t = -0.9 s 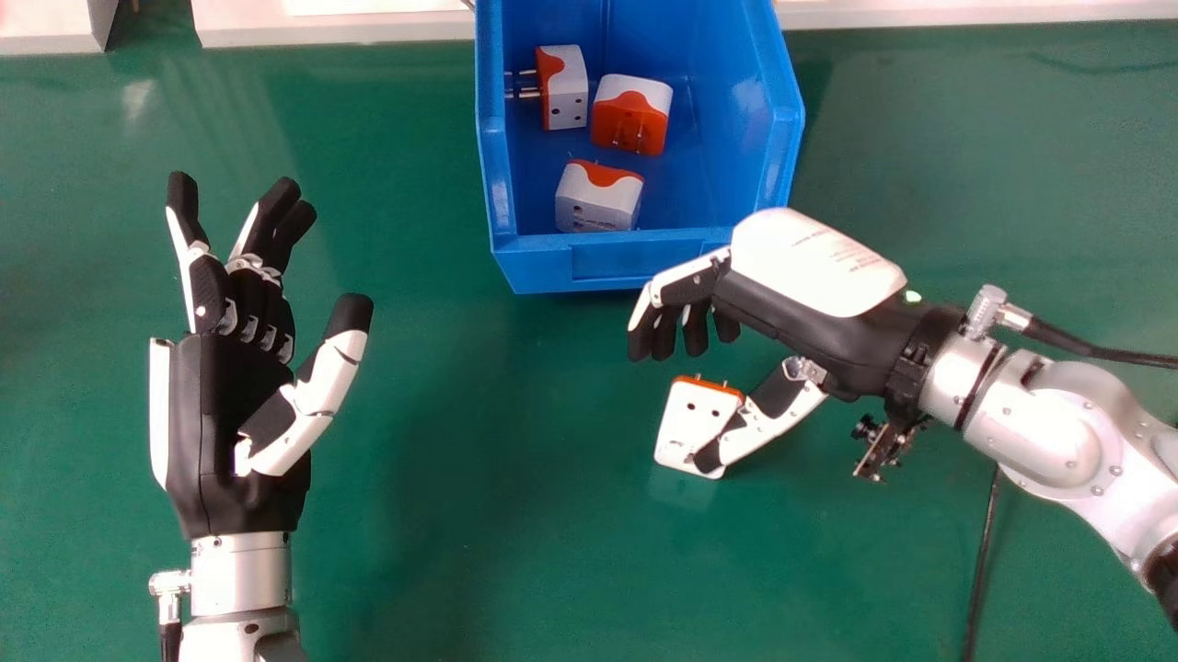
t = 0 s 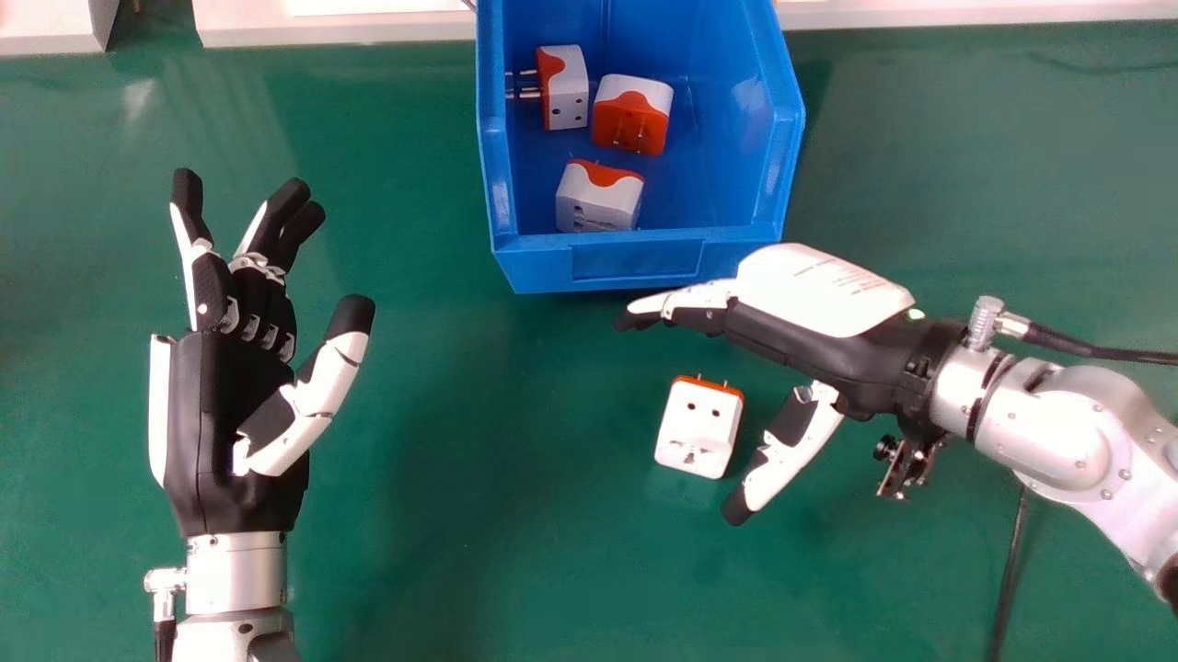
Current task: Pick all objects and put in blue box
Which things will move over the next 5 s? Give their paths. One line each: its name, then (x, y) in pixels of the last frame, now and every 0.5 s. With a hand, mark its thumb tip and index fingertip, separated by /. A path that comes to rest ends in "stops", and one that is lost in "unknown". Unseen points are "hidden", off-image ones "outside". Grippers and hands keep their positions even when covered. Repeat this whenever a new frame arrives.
white and orange plug adapter: (699, 427) (699, 427) (699, 427) (699, 427) (699, 427) (699, 427) (700, 422) (706, 412) (709, 349) (698, 236) (667, 69)
right robot hand: (733, 515)/(622, 326) (760, 541)/(635, 366) (759, 541)/(626, 363) (750, 528)/(616, 356) (748, 520)/(615, 367) (731, 503)/(625, 386) (718, 486)/(643, 395) (722, 478)/(653, 389) (721, 419)/(659, 323) (706, 316)/(645, 202) (668, 154)/(617, 35)

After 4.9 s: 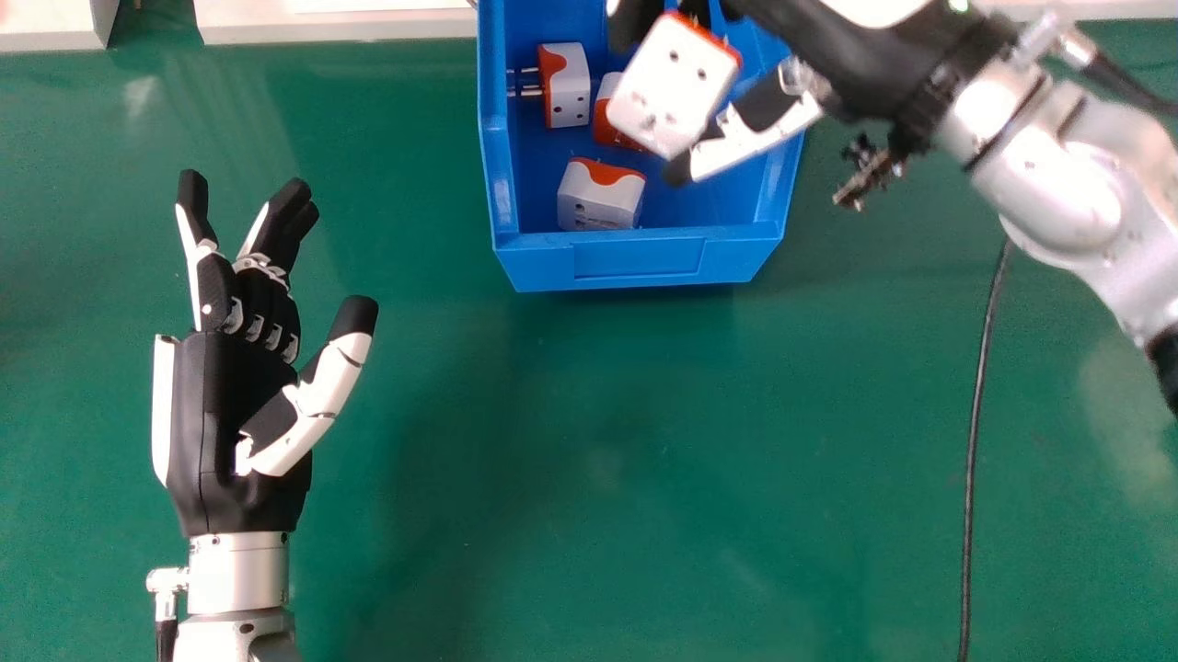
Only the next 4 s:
white and orange plug adapter: (672, 85) (648, 5) hidden hidden (649, 53) (661, 141) (674, 193) (664, 194) (659, 197)
white and orange plug adapter: (598, 199) (596, 193) (596, 193) (596, 193) (590, 192) (573, 191) (569, 189) (560, 193) (557, 196)
left robot hand: (363, 303)/(191, 177) (366, 298)/(199, 178) (359, 293)/(188, 173) (358, 289)/(184, 167) (359, 286)/(184, 164) (362, 286)/(187, 164) (371, 286)/(199, 165) (396, 288)/(230, 171) (432, 300)/(283, 187)
right robot hand: (675, 173)/(620, 44) (637, 81)/(604, 0) (651, 43)/(616, 0) (627, 63)/(605, 0) (606, 81)/(591, 0) (593, 89)/(572, 0) (599, 104)/(603, 0) (773, 324)/(770, 115) (912, 483)/(878, 260)

